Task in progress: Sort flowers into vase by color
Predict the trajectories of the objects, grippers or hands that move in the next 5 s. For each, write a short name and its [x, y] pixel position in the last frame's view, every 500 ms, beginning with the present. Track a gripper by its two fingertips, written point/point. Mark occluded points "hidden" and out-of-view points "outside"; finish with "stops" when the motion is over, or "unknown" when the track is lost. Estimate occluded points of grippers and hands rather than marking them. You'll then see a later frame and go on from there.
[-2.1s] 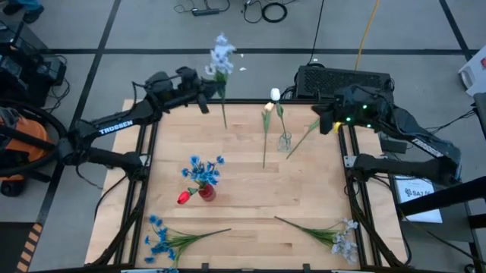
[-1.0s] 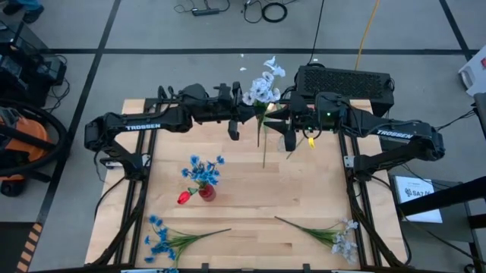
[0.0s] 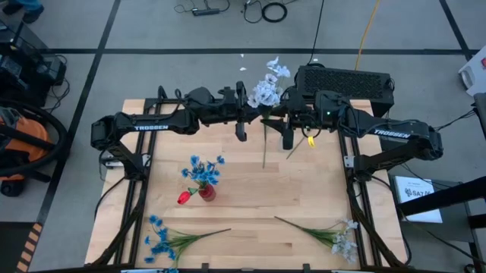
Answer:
pale blue-white flower bunch: [267, 91] [267, 94] [280, 90] [298, 96] [301, 105] [296, 109] [288, 114] [282, 116] stops
robot's left gripper: [269, 106]/[269, 106] [269, 106]/[270, 109] [263, 103]/[264, 109] [241, 96]/[242, 101] [223, 102]/[225, 106] [223, 102]/[225, 106] [223, 102]/[225, 106] [222, 107]/[223, 110] [204, 122]/[208, 125] [189, 132]/[193, 134] [178, 144]/[182, 147]
robot's right gripper: [260, 120]/[262, 113] [262, 116]/[262, 115] [272, 106]/[272, 106] [295, 110]/[295, 110] [292, 115]/[292, 115] [288, 122]/[288, 122] [284, 128]/[288, 123] [296, 132]/[302, 123] [311, 147]/[314, 141] [301, 162]/[302, 162] [274, 183]/[274, 183]

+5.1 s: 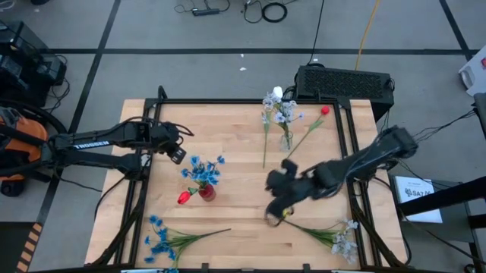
blue flower bunch: [177, 241] [177, 241] [177, 241] [177, 241] [195, 237] [233, 228] [246, 214] [255, 193] [260, 185] [260, 185] [254, 180]
robot's right gripper: [266, 190]/[266, 190] [219, 220]/[219, 220] [196, 243]/[196, 232] [194, 244]/[193, 232] [215, 235]/[215, 234] [263, 226]/[263, 226] [263, 223]/[263, 223] [272, 209]/[272, 209] [272, 196]/[275, 193] stops

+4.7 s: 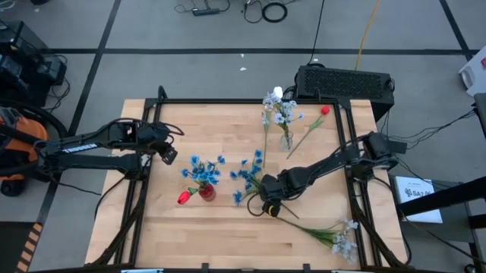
blue flower bunch: [260, 185] [250, 176] [241, 170] [228, 174] [216, 177] [205, 179] [200, 172] [200, 170] [205, 170] [212, 169] [214, 170]
robot's right gripper: [270, 202]/[275, 192] [270, 193]/[270, 193] [264, 181]/[264, 181] [247, 178]/[247, 178] [210, 193]/[210, 193] [202, 182]/[202, 182] [200, 178]/[200, 178] [200, 179]/[201, 175] [205, 178]/[209, 170] [227, 181]/[231, 172] [259, 179]/[265, 179]

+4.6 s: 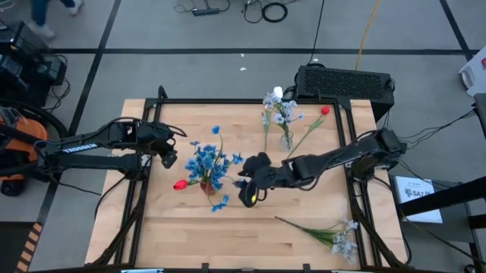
pale blue-white flower bunch: [328, 237] [328, 237] [328, 237] [328, 237] [328, 237] [328, 237] [327, 234] [321, 222] [299, 190] [295, 193] [291, 196]
robot's left gripper: [173, 148]/[176, 152] [173, 144]/[176, 148] [175, 141]/[178, 145] [176, 140]/[179, 144] [176, 140]/[179, 144] [176, 140]/[179, 144] [177, 140]/[180, 144] [181, 138]/[184, 143] stops
robot's right gripper: [233, 182]/[237, 174] [263, 181]/[268, 181] [281, 209]/[286, 210] [302, 238]/[307, 238] [305, 240]/[308, 237] [311, 238]/[316, 228] [318, 242]/[320, 233] [313, 226]/[313, 225] [291, 196]/[290, 196] [286, 201]/[283, 199] [289, 201]/[287, 192]

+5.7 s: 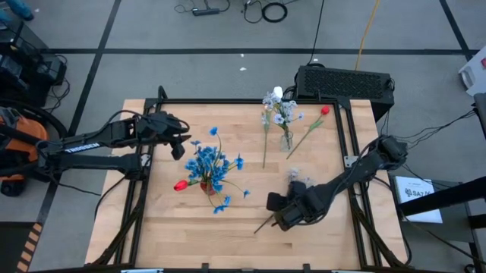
pale blue-white flower bunch: [282, 116] [282, 116] [282, 116] [282, 116] [282, 116] [282, 116] [282, 116] [282, 116] [281, 116] [279, 118] [277, 126]
pale blue-white flower bunch: [290, 196] [289, 193] [289, 190] [289, 187] [289, 174] [319, 122] [324, 110] [321, 106] [317, 104] [311, 103] [301, 109]
robot's left gripper: [188, 131]/[190, 136] [188, 132]/[190, 137] [187, 134]/[188, 139] [186, 135]/[188, 140] [186, 133]/[188, 139] [195, 125]/[198, 130] [201, 126]/[205, 130] stops
robot's right gripper: [280, 206]/[287, 208] [281, 207]/[288, 210] [271, 205]/[278, 207] [283, 201]/[288, 200] [286, 187]/[286, 187] [323, 132]/[323, 132] [312, 126]/[312, 126] [308, 116]/[308, 115] [298, 116]/[298, 116] [298, 113]/[298, 113] [293, 116]/[293, 116]

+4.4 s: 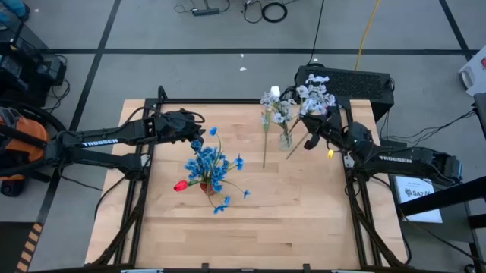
pale blue-white flower bunch: [279, 116] [277, 124] [275, 132] stops
pale blue-white flower bunch: [313, 102] [303, 108] [294, 113] [289, 118] [288, 121] [288, 121] [290, 120] [292, 118] [294, 117] stops
red tulip: [311, 128] [311, 128] [311, 128] [311, 128] [311, 128] [311, 128] [311, 128] [313, 129] [316, 131] [318, 132] [331, 107]
robot's right gripper: [299, 113]/[299, 113] [293, 117]/[293, 117] [287, 124]/[287, 124] [283, 130]/[283, 130] [283, 135]/[285, 130] [306, 127]/[312, 121] [319, 119]/[325, 120] [316, 119]/[320, 121] [317, 124]/[318, 124] [320, 122]/[320, 122] [337, 106]/[337, 106]

